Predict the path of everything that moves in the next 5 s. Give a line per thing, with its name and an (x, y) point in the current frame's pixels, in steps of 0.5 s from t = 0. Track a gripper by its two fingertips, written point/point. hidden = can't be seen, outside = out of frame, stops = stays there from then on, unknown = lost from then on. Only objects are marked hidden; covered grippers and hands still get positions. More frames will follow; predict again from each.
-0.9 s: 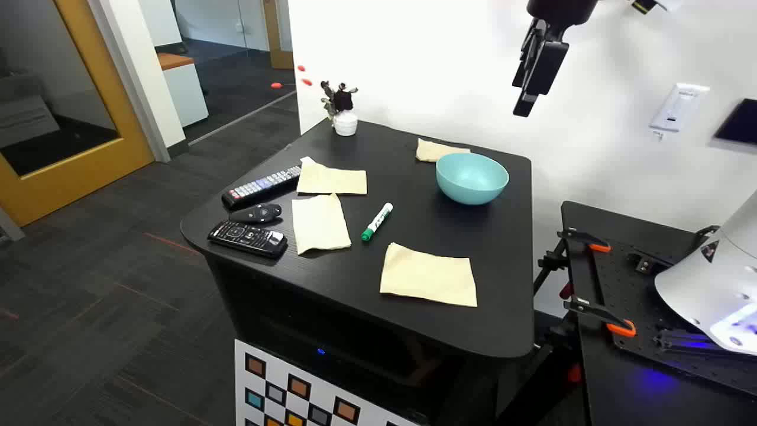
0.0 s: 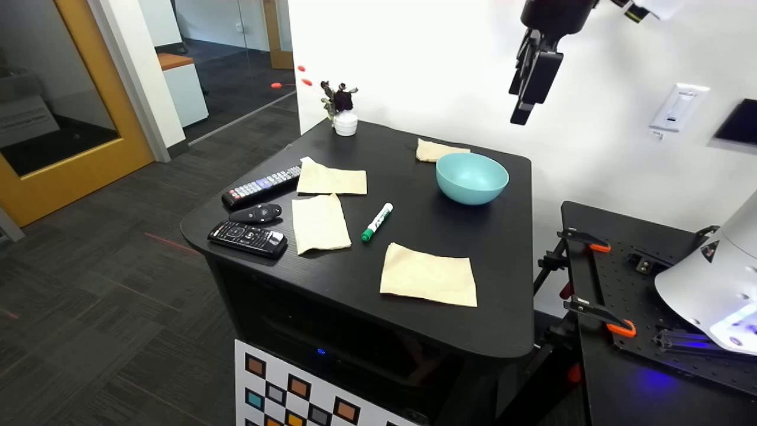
gripper: (513, 94)/(516, 121) (472, 121)/(488, 152) (435, 140)/(465, 169) (432, 141)/(463, 171) (418, 154)/(447, 182) (403, 169)/(432, 194) (388, 191)/(418, 214) (373, 192)/(400, 214) (361, 194)/(385, 216) (360, 204)/(384, 226) (364, 211)/(381, 226)

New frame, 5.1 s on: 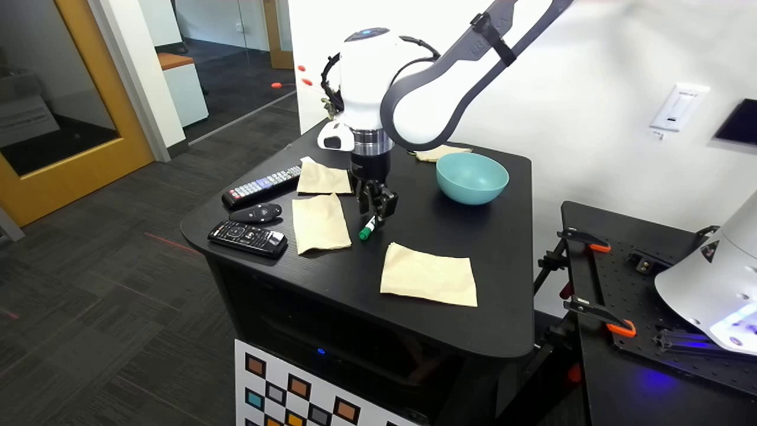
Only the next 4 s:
green and white marker: (375, 221) (369, 218) (397, 191) (426, 163) (454, 156) (479, 166) (489, 172) (478, 179) (467, 185)
gripper: (364, 212)/(379, 225) (368, 215)/(373, 219) (370, 189)/(373, 194) (411, 153)/(414, 158) (463, 148)/(465, 153) (488, 163)/(490, 168) (489, 171)/(490, 175) (484, 170)/(484, 174) (487, 154)/(485, 173)

